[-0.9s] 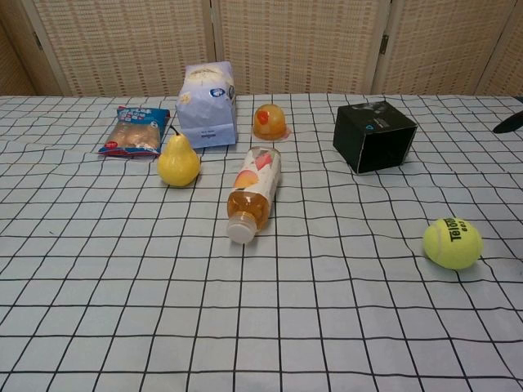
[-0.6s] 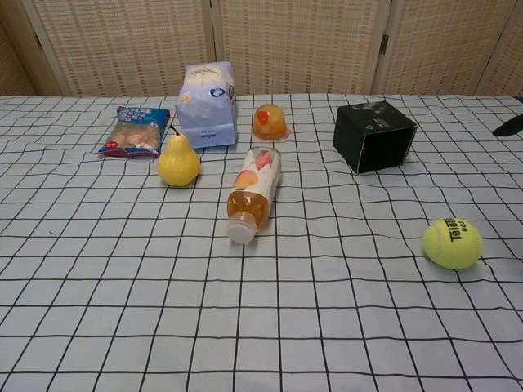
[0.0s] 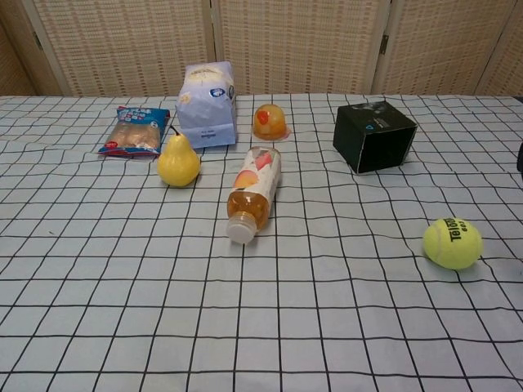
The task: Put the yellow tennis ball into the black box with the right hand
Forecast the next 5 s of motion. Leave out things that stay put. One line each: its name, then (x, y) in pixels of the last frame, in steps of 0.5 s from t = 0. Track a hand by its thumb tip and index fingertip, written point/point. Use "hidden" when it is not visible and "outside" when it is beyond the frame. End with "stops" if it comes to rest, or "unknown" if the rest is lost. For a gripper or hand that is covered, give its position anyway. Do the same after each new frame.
yellow tennis ball: (452, 243) (452, 243) (452, 243) (445, 231) (434, 209) (426, 192) (418, 180) (409, 174) (399, 169) (388, 161) (373, 145)
right robot hand: outside outside (498, 274)/(503, 260) (479, 269)/(484, 255) (463, 236)/(465, 221) (456, 222)/(460, 207) (453, 212)/(457, 198) (446, 205)/(450, 191) (434, 194)/(435, 185) (418, 183)/(407, 177) (409, 201)/(384, 137)

